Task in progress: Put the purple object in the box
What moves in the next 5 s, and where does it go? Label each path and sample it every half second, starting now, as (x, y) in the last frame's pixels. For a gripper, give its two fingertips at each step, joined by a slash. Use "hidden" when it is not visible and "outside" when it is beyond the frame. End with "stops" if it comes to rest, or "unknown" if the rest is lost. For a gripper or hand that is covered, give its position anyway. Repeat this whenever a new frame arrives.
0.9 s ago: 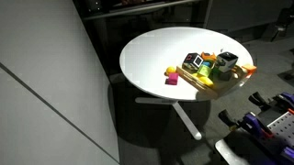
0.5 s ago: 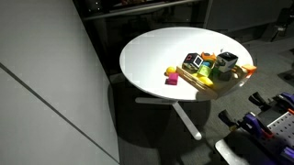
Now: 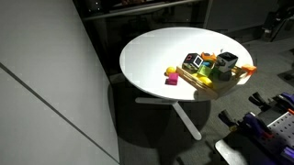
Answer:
robot gripper: (261, 39)/(275, 37) (251, 39)/(266, 37) (242, 40)/(258, 37) (235, 43)/(250, 39) (227, 47)/(242, 43) (222, 49)/(236, 46) (221, 51)/(234, 48) (220, 53)/(232, 50) (219, 54)/(231, 52) (220, 54)/(229, 53) (220, 51)/(228, 50)

